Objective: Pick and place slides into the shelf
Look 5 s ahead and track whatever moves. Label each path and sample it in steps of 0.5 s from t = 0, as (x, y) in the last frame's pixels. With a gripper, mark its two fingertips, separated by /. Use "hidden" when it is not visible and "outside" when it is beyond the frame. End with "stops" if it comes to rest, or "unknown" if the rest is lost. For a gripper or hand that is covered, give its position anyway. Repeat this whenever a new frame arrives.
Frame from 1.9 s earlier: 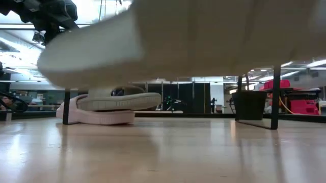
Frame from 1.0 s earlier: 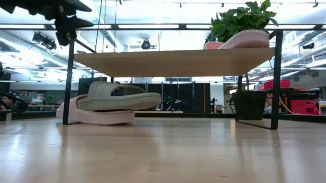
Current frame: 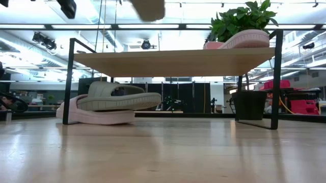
beige slide sandal: (147, 4) (122, 21) (123, 24) (128, 28) (131, 33) (132, 35) (134, 37) (138, 36) (139, 34) (138, 32) (140, 31)
robot's right gripper: outside (114, 6)/(114, 8) (117, 14)/(117, 17) (124, 17)/(125, 19) (128, 26)/(129, 28) (131, 31)/(132, 33) (132, 33)/(134, 36) (134, 31)/(137, 35) (134, 24)/(141, 34) (127, 20)/(138, 34) (133, 12)/(144, 25)

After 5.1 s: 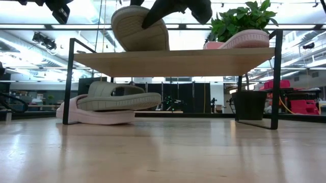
beige slide sandal: (140, 31) (134, 33) (133, 35) (131, 38) (130, 40) stops
robot's left gripper: outside outside outside outside (80, 3)/outside (80, 2)/outside (80, 2)/outside (80, 2)/outside (79, 0)/outside stops
robot's right gripper: (131, 13)/(142, 25) (121, 15)/(133, 28) (116, 9)/(128, 23) (114, 8)/(128, 23) outside/(157, 3) (118, 26)/(131, 46) (118, 50)/(133, 67) (123, 66)/(134, 85) (123, 71)/(136, 93) (131, 81)/(145, 101) (142, 93)/(149, 102)

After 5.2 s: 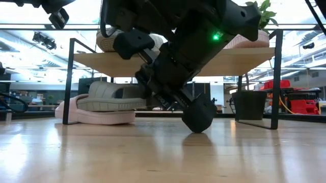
beige slide sandal: (130, 40) (130, 40) (126, 27) (122, 16) (120, 16) (118, 16) stops
beige slide sandal: (112, 99) (115, 96) (119, 84) (123, 76) (126, 83) (129, 90) (143, 88) (162, 78) hidden hidden hidden
pink slide sandal: (95, 112) (95, 113) (80, 114) (69, 114) (68, 114) (67, 114) (68, 114) (71, 114) stops
wooden shelf with black frame: (173, 71) (173, 71) (166, 66) (161, 61) (159, 61) (157, 61) stops
robot's right gripper: (147, 98)/(149, 100) (153, 87)/(154, 88) (177, 36)/(179, 38) (181, 58)/(183, 60) (182, 81)/(185, 83) (192, 85)/(195, 87) (217, 70)/(219, 72) (255, 25)/(258, 27) outside outside outside

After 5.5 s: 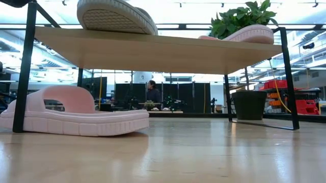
beige slide sandal: hidden hidden hidden hidden hidden hidden hidden (115, 0) (110, 1) (105, 3) (105, 4)
robot's left gripper: outside outside outside outside outside outside outside (118, 16)/(118, 12) (121, 12)/(120, 8) (115, 36)/(115, 33) (112, 37)/(111, 34)

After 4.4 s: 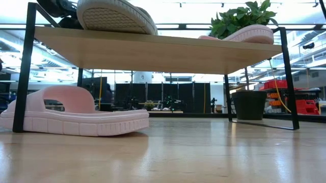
robot's left gripper: (115, 36)/(115, 33) (112, 38)/(112, 35) (110, 28)/(109, 25) (115, 20)/(114, 17) (127, 15)/(127, 12) outside outside outside outside stops
robot's right gripper: outside outside outside outside outside outside outside outside outside outside outside/(103, 1)

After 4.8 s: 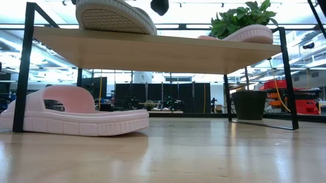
beige slide sandal: (115, 16) (118, 16) (117, 16) (116, 15) (117, 16) (120, 16) (121, 15) (120, 14) (119, 14) (119, 14) (122, 15)
beige slide sandal: (101, 2) (102, 9) (101, 8) (102, 6) (100, 8) (94, 8) (86, 9) (79, 10) (79, 10) (77, 10) (74, 11)
robot's right gripper: outside outside outside (112, 4)/(113, 5) (100, 4)/(102, 5) outside outside outside outside (129, 5)/(136, 8) (136, 13)/(136, 13)

